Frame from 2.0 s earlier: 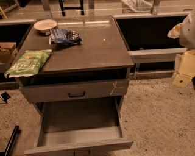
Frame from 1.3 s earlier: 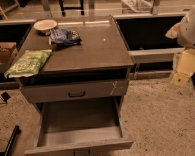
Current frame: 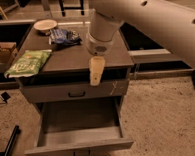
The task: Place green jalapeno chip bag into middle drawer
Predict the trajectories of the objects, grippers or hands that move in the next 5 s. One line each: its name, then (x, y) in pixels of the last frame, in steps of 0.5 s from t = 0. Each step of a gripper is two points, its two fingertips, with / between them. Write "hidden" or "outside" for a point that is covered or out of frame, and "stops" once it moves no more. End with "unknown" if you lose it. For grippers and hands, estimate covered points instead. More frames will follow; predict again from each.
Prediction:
green jalapeno chip bag: (29, 63) (29, 63) (29, 63) (29, 63) (29, 63) (29, 63) (29, 63) (27, 63) (25, 63) (20, 63) (13, 67)
robot gripper: (95, 85)/(96, 37) (85, 80)/(84, 33) (64, 68)/(55, 26) (53, 65)/(36, 22) (51, 72)/(32, 28) (46, 79)/(28, 38) (42, 81)/(26, 46) (36, 75)/(28, 53) (34, 69)/(31, 59) (28, 67)/(24, 56) (15, 65)/(12, 52)

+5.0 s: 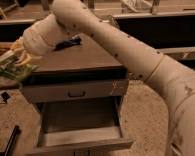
green jalapeno chip bag: (13, 67) (17, 75) (21, 82) (19, 96) (28, 104) (40, 108) (52, 113) (68, 119) (71, 117) (77, 113) (79, 115)
robot gripper: (15, 65)/(12, 52) (20, 69)/(16, 56) (26, 73)/(21, 59) (23, 87)/(21, 74) (36, 96)/(35, 85) (49, 103)/(48, 93) (62, 110)/(61, 101) (76, 118)/(75, 109) (78, 116)/(78, 108) (84, 114)/(85, 106) (85, 115)/(86, 108)

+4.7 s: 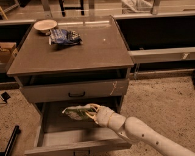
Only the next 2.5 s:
green jalapeno chip bag: (79, 112) (78, 116) (77, 120) (76, 126) (80, 129) (81, 129)
robot gripper: (86, 113)/(87, 105) (84, 116)/(85, 109) (83, 120)/(84, 113) (78, 129)/(92, 106) (80, 136)/(97, 104) (82, 138)/(99, 104)

